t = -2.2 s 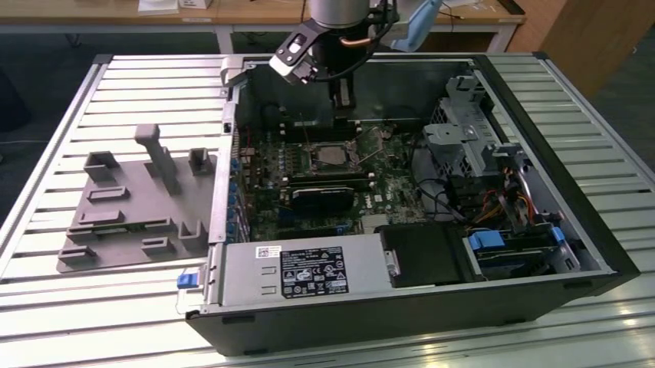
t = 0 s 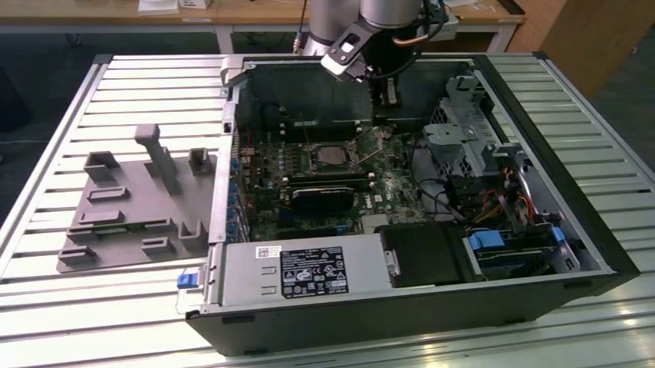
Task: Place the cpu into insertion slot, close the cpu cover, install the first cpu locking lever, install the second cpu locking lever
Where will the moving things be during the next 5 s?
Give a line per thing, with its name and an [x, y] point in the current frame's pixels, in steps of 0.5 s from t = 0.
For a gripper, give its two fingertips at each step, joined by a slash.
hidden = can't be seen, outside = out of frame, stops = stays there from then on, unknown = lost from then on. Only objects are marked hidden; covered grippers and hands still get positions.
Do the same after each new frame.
gripper: [379, 128]/[379, 128] [386, 127]/[386, 127] [392, 127]/[392, 127] [394, 129]/[394, 129] [394, 132]/[394, 132] [394, 134]/[394, 134] [394, 136]/[394, 136] [393, 138]/[393, 138] stops

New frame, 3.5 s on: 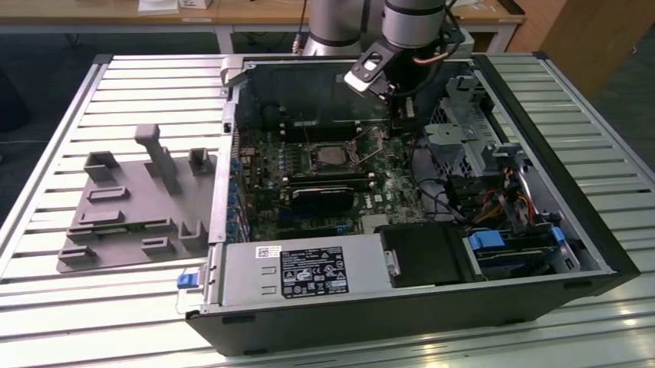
gripper: [393, 138]/[393, 138] [393, 139]/[393, 139] [393, 140]/[393, 140] [391, 143]/[391, 143] [389, 145]/[389, 145] [388, 145]/[388, 145] [385, 145]/[385, 145] [380, 145]/[380, 145] [380, 145]/[380, 145] [377, 145]/[377, 145] [373, 145]/[373, 145]

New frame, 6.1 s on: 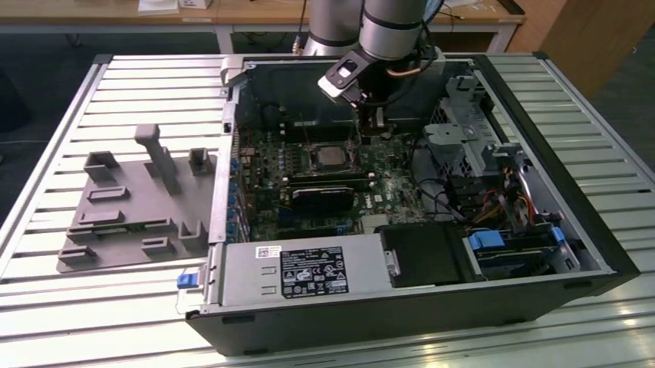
metal CPU locking lever: [359, 149] [357, 150] [355, 150] [353, 150] [351, 151] [348, 152] [346, 154] stops
gripper: [362, 146]/[362, 146] [360, 146]/[360, 146] [359, 146]/[359, 146] [359, 146]/[359, 146] [349, 148]/[349, 148] [343, 149]/[343, 149] [339, 150]/[339, 150] stops

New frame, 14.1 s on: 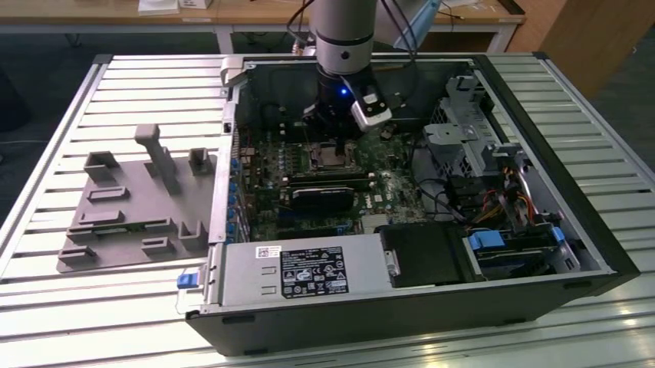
metal CPU locking lever: [344, 156] [344, 156] [343, 157] [342, 158] [341, 159] [339, 161] [338, 162] [336, 163] stops
gripper: [340, 154]/[340, 154] [340, 154]/[340, 154] [338, 154]/[338, 154] [337, 155]/[337, 155] [335, 156]/[335, 156] [329, 156]/[329, 156] [324, 156]/[324, 156] [320, 157]/[320, 157] stops

